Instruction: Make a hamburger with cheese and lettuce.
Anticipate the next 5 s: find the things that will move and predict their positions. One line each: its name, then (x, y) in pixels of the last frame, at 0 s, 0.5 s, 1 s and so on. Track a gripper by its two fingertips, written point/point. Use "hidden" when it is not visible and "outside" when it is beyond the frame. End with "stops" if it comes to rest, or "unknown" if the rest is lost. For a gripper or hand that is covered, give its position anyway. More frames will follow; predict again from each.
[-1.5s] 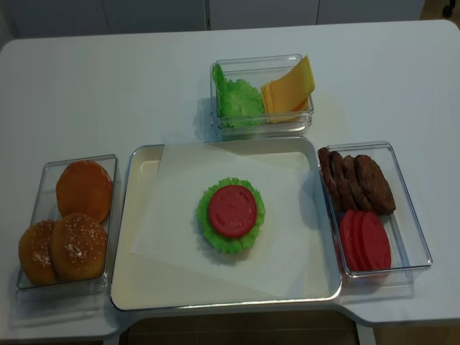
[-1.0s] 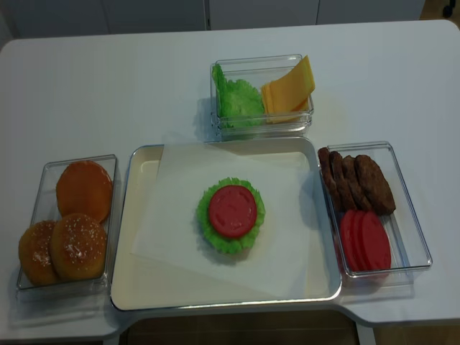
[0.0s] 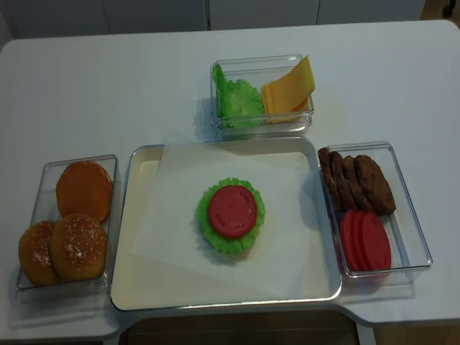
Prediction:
black robot gripper: outside outside outside outside (343, 136)/(374, 125) (306, 154)/(336, 141) (305, 172)/(332, 159) (307, 172)/(334, 159) (309, 172)/(335, 159) (311, 172)/(334, 160) (318, 168)/(328, 162)

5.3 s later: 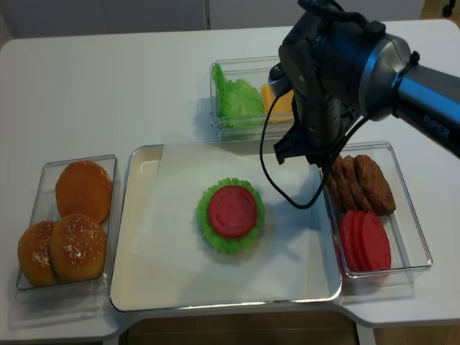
brown meat patty: (331, 180) (331, 179) (331, 173) (331, 166) (331, 160) (314, 168) (297, 176) (261, 180) (249, 181) (249, 187) (248, 191)
black robot gripper: (320, 167)/(328, 162) (321, 166)/(329, 162) (322, 156)/(330, 152) (323, 145)/(332, 142) (325, 134)/(333, 132) (306, 146)/(315, 143) (288, 158)/(297, 154) (247, 167)/(257, 162) (234, 172)/(243, 165) (233, 178)/(241, 171) (232, 181)/(240, 173)

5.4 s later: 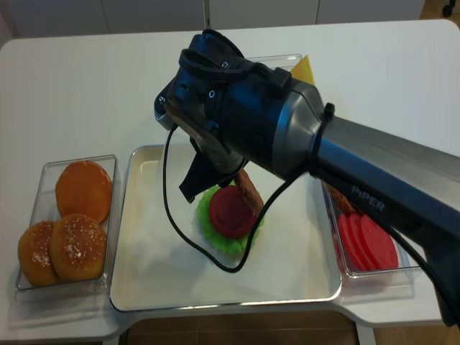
brown meat patty: (248, 192) (247, 194) (245, 196) (242, 198) (233, 207) (228, 211) stops
black robot gripper: (231, 182)/(240, 175) (230, 185)/(239, 177) (228, 188)/(237, 180) (226, 194)/(236, 185) (219, 202)/(240, 180) (215, 204)/(244, 174) (252, 164)/(277, 146) (338, 114)/(365, 108) (407, 115)/(437, 115) (431, 160)/(459, 162) outside

